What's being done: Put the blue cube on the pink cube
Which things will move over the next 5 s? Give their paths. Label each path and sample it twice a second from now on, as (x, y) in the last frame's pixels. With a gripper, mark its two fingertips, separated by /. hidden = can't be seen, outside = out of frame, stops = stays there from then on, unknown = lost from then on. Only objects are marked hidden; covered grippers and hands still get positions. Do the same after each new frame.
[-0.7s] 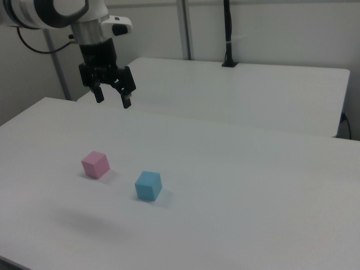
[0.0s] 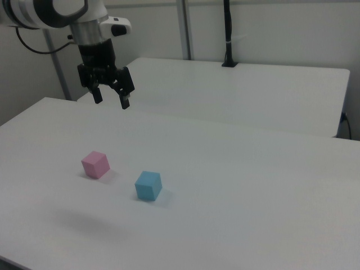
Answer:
blue cube: (148, 186) (148, 186) (148, 186) (148, 186) (148, 185) (146, 185) (145, 184) (126, 163) (108, 154) (93, 151) (91, 151)
gripper: (126, 108)/(101, 103) (123, 111)/(98, 106) (129, 121)/(100, 120) (143, 148)/(115, 146) (154, 173)/(128, 171) (159, 182)/(136, 178) (153, 184)/(136, 181) (135, 162)/(122, 159) (108, 145)/(97, 141) (94, 148)/(85, 144) (94, 149)/(84, 143)

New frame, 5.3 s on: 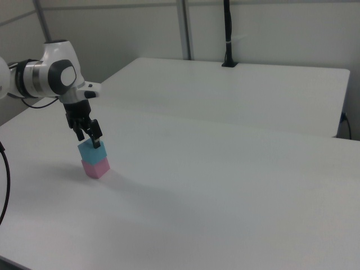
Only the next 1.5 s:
gripper: (97, 148)/(82, 141) (97, 128)/(82, 120) (101, 110)/(85, 103) (131, 108)/(105, 103)

